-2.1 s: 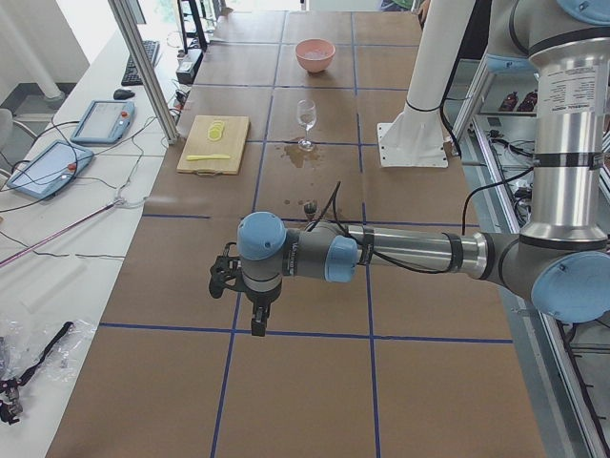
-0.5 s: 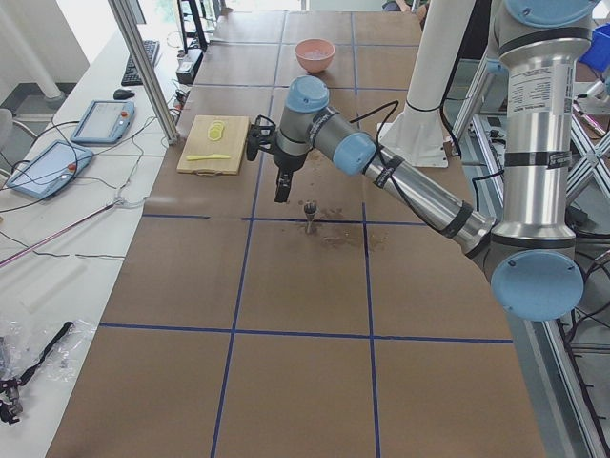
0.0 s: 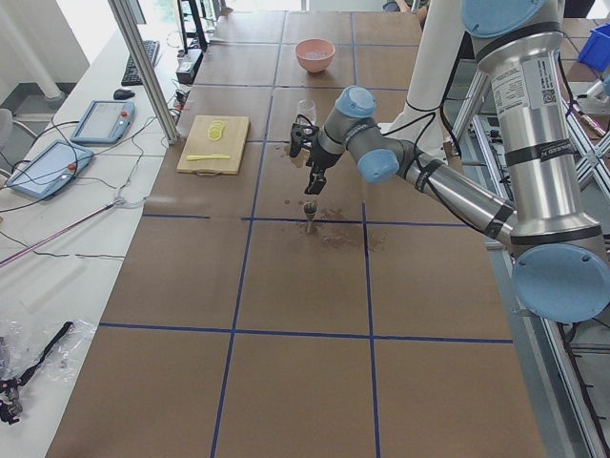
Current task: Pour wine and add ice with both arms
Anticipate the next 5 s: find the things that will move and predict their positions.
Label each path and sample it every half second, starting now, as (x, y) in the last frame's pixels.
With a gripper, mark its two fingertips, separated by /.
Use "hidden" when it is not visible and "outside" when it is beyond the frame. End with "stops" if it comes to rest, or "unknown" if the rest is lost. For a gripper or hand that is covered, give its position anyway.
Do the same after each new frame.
robot's left gripper: (306, 193)/(308, 168) (321, 200)/(321, 175) (337, 205)/(334, 182) (338, 209)/(334, 187) (333, 217)/(329, 196) (324, 221)/(321, 201) (318, 224)/(316, 204) (314, 227)/(311, 208) (308, 230)/(305, 212) (306, 229)/(303, 213) (304, 227)/(302, 215)
robot's right gripper: (299, 1)/outside (299, 1)/outside (299, 1)/outside outside (296, 0)/outside (296, 6)/(299, 0) (297, 15)/(300, 9) (297, 22)/(299, 15) stops

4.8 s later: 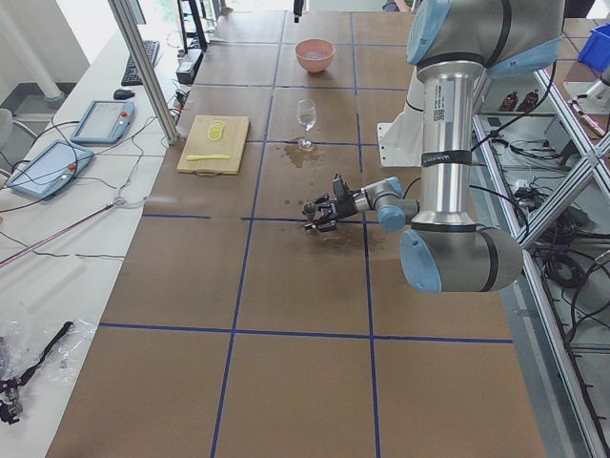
steel jigger: (310, 217) (309, 214) (308, 209) (303, 188) (298, 167) (297, 146) (298, 125) (299, 108) (300, 106) stops
robot's left gripper: (305, 228)/(303, 213) (303, 227)/(302, 219) (301, 216)/(301, 212) (296, 196)/(295, 192) (289, 175)/(289, 171) (286, 150)/(286, 146) (289, 117)/(290, 114) (291, 114)/(292, 111) (292, 110)/(295, 109) stops
robot's right gripper: (298, 24)/(300, 18) (297, 24)/(300, 18) (298, 25)/(301, 18) (300, 30)/(302, 23) (304, 38)/(307, 31) (307, 42)/(308, 34) stops

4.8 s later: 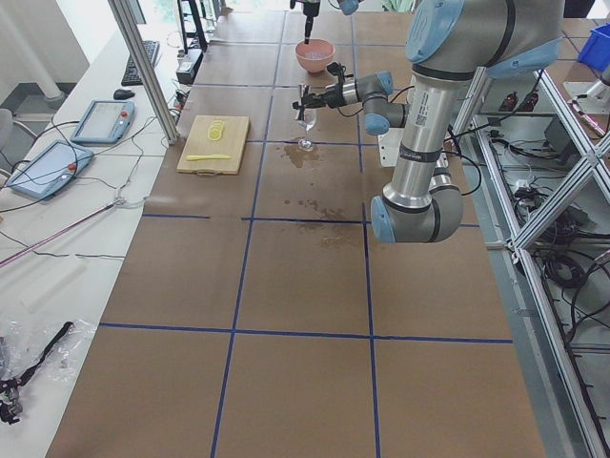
steel jigger: (302, 103) (302, 104) (302, 104) (301, 105) (300, 104) (300, 103) (300, 103) (299, 102) (298, 111) (296, 121) (298, 126)
robot's left gripper: (293, 107)/(295, 108) (292, 107)/(294, 109) (294, 107)/(295, 110) (294, 105)/(296, 109) (293, 103)/(295, 107) (293, 102)/(294, 107) (293, 100)/(294, 105) (292, 98)/(294, 102) (291, 102)/(292, 107) (290, 117)/(291, 120) (290, 121)/(291, 124)

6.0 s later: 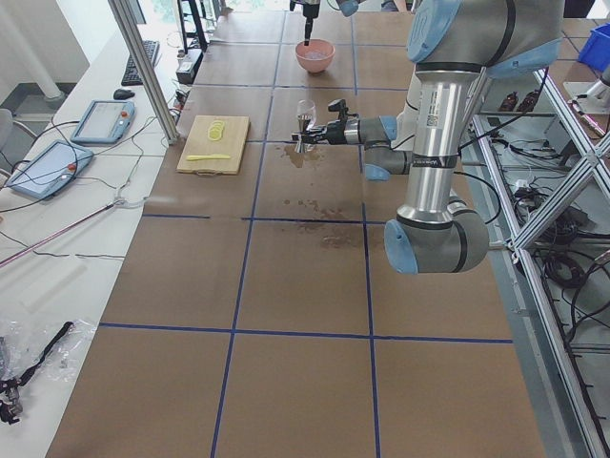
steel jigger: (301, 135) (297, 147) (293, 158) (290, 167) (290, 169) (290, 171) (290, 176) (293, 191) (295, 205) (296, 210) (297, 212)
robot's left gripper: (292, 138)/(294, 136) (285, 152)/(287, 149) (282, 168)/(284, 165) (282, 170)/(284, 167) (282, 171)/(284, 167) (282, 171)/(284, 168) (281, 182)/(283, 179) (281, 205)/(282, 201) (287, 212)/(287, 207) (288, 215)/(289, 210) (289, 218)/(289, 213)
robot's right gripper: (307, 47)/(308, 39) (309, 49)/(310, 41) (314, 58)/(314, 48) (316, 60)/(315, 52) (316, 60)/(315, 54) (316, 58)/(315, 55) (312, 51)/(312, 48) (311, 45)/(311, 43) (311, 40)/(310, 38) (309, 36)/(309, 34) (309, 35)/(308, 33)

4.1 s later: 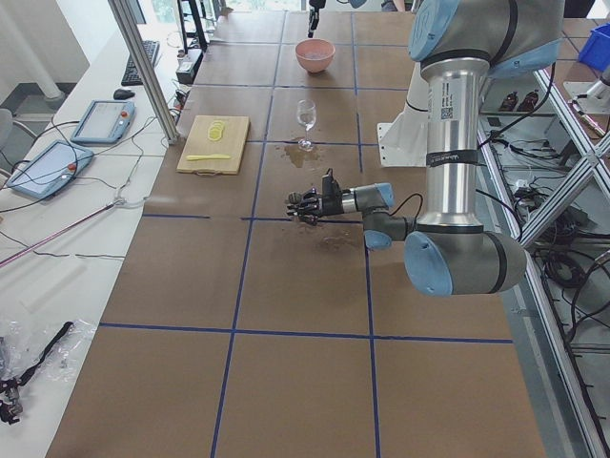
robot's left gripper: (287, 213)/(288, 208) (289, 216)/(289, 211) (289, 218)/(290, 213) (290, 219)/(291, 213) (291, 219)/(292, 211) (292, 222)/(293, 207) (296, 228)/(299, 208) (305, 231)/(309, 211) (318, 236)/(322, 215) (331, 235)/(336, 214) (351, 228)/(355, 207)
robot's right gripper: (311, 39)/(310, 37) (309, 36)/(309, 34) (309, 35)/(308, 33) (306, 35)/(306, 33) (301, 35)/(301, 34) (300, 38)/(300, 37) (301, 41)/(300, 40) (299, 43)/(299, 42) (297, 48)/(297, 47) (292, 53)/(291, 52) (296, 63)/(295, 62)

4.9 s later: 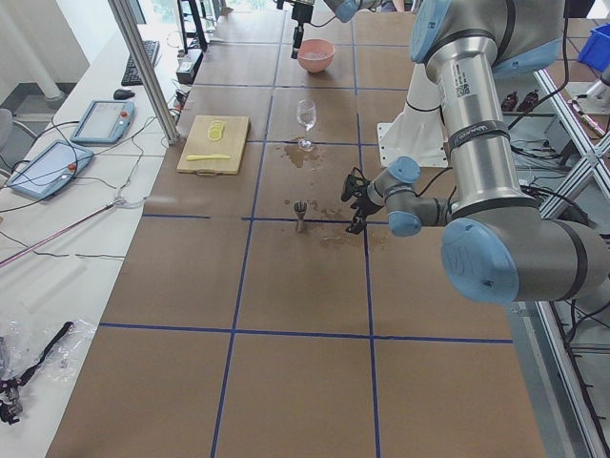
robot's left gripper: (348, 231)/(352, 209) (365, 217)/(368, 196) (366, 205)/(368, 184) (364, 200)/(365, 179) (365, 194)/(365, 173) (344, 169)/(345, 150) (304, 146)/(310, 130) (246, 155)/(259, 139) (205, 204)/(223, 183) (215, 270)/(231, 241) (255, 319)/(266, 287)
robot's right gripper: (294, 61)/(294, 60) (305, 82)/(304, 81) (306, 96)/(306, 95) (307, 101)/(307, 100) (308, 101)/(308, 97) (310, 94)/(309, 88) (296, 73)/(297, 66) (288, 55)/(286, 45) (285, 39)/(282, 28) (290, 21)/(286, 11) (292, 9)/(291, 1)

